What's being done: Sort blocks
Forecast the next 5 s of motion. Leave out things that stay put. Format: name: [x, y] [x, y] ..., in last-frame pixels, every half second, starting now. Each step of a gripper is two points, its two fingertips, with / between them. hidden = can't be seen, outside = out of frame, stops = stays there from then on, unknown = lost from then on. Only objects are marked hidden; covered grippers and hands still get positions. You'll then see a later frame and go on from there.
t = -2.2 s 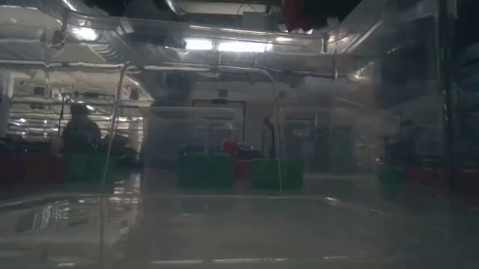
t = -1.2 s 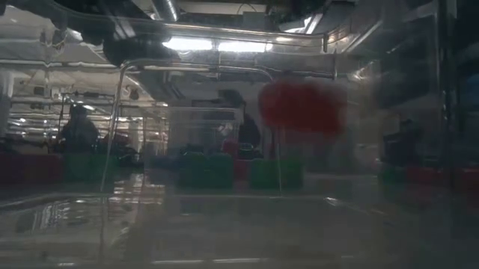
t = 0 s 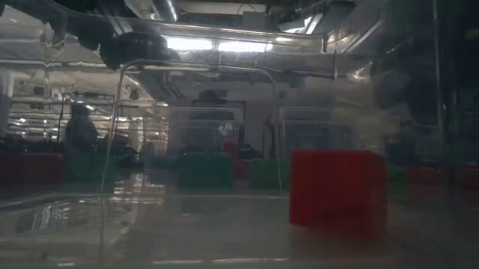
red toy block: [338, 191] [338, 191] [338, 191] [334, 190] [326, 189] [335, 190] [357, 193] [380, 196] [393, 198] stops
red toy block: [424, 176] [424, 176] [424, 173] [397, 115] [352, 41] hidden hidden hidden [271, 187] stops
clear plastic bin: [223, 142] [223, 142] [223, 142] [219, 141] [213, 140] stops
robot's right gripper: [475, 147]/[426, 139] outside/[439, 173] outside/[451, 185] [426, 128]/[400, 126] [314, 5]/[298, 10] outside outside [370, 30]/[329, 37] [420, 107]/[393, 102] [435, 137]/[415, 131] [415, 137]/[397, 128]

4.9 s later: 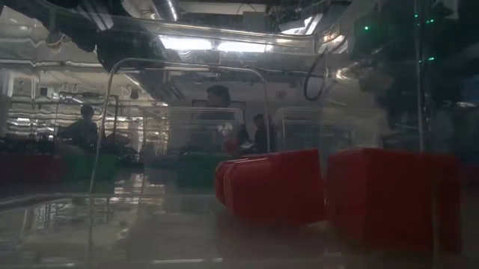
red toy block: [393, 198] [393, 198] [393, 198] [393, 198] [393, 198] [393, 198] [393, 198] [393, 198] [393, 198] [397, 198] [403, 199]
red toy block: [271, 187] [271, 187] [271, 187] [271, 187] [271, 187] [271, 187] [271, 187] [271, 187] [271, 187] [267, 188] [252, 190]
red toy block: hidden hidden hidden hidden hidden hidden hidden hidden [288, 1] [287, 49] [298, 135]
robot's right gripper: [412, 136]/[395, 128] [421, 144]/[407, 136] [417, 167]/[407, 159] [412, 180]/[403, 169] [415, 183]/[405, 173] [420, 180]/[410, 171] [380, 125]/[371, 127] [313, 17]/[299, 40] outside outside outside

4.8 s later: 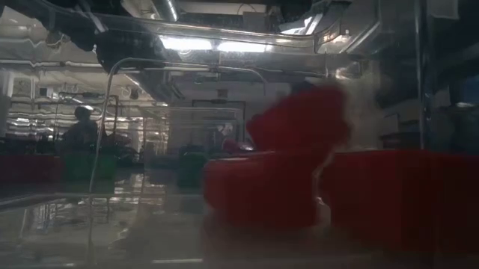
red toy block: [261, 190] [237, 189] [223, 189] stops
red toy block: [298, 122] [299, 156] [299, 176] stops
red toy block: hidden hidden hidden hidden hidden hidden hidden hidden [300, 13] [252, 9] [170, 78]
robot's right gripper: outside [354, 45]/[327, 63] [438, 127]/[408, 119] [466, 155]/[432, 144] [469, 174]/[434, 159] [454, 173]/[443, 168] [428, 158]/[427, 158] [363, 88]/[363, 88] outside outside outside

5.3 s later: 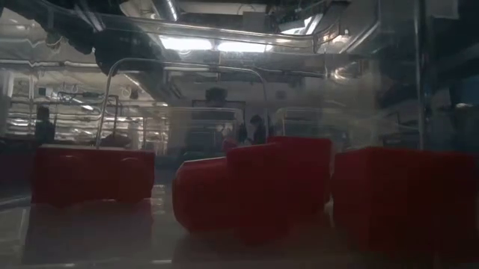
red toy block: [232, 192] [232, 192] [232, 192] [232, 192] [232, 192] [232, 192] [232, 192] [232, 192] [240, 193] [250, 195] [256, 197]
red toy block: [93, 176] [93, 176] [93, 176] [93, 176] [93, 176] [93, 176] [93, 176] [93, 176] [79, 175] [64, 175] [64, 175]
red toy block: hidden hidden hidden hidden hidden hidden [280, 89] hidden hidden [154, 169] [147, 182]
robot's right gripper: outside [294, 90]/[276, 83] [294, 140]/[273, 128] [286, 169]/[266, 157] [288, 177]/[272, 167] [294, 166]/[283, 160] [281, 87]/[270, 81] outside outside outside [289, 75]/[265, 68]

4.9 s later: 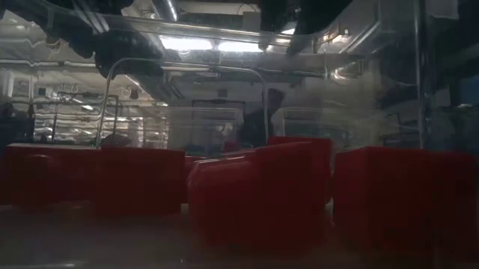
red toy block: [256, 197] [256, 197] [256, 197] [256, 197] [256, 197] [256, 197] [256, 197] [256, 197] [256, 197] [269, 200] [287, 205]
red toy block: [147, 182] [147, 182] [147, 182] [147, 182] [147, 182] [147, 182] [147, 182] [147, 182] [147, 182] [159, 182] [177, 182]
red toy block: [231, 151] [231, 151] [231, 151] [231, 151] [231, 151] hidden [258, 94] [249, 72] [239, 44] [167, 91] [69, 187]
robot's right gripper: [291, 54]/[263, 49] [284, 117]/[269, 111] [262, 143]/[247, 133] [261, 175]/[247, 163] [255, 176]/[246, 167] [256, 177]/[251, 172] [264, 122]/[258, 119] outside/[255, 6] outside outside outside

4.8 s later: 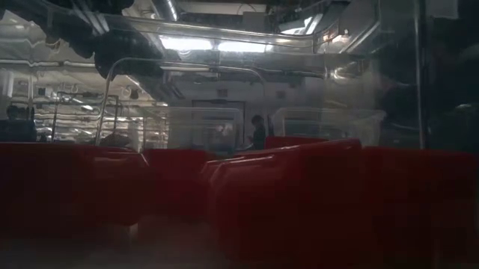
red toy block: hidden hidden hidden hidden hidden hidden hidden hidden hidden [227, 105] [228, 6]
robot's right gripper: outside [298, 37]/[283, 35] [286, 99]/[277, 90] [266, 127]/[261, 117] [240, 144]/[243, 136] [232, 147]/[240, 139] [227, 161]/[238, 154] [232, 166]/[241, 160] [232, 166]/[237, 161] [231, 115]/[234, 111] outside

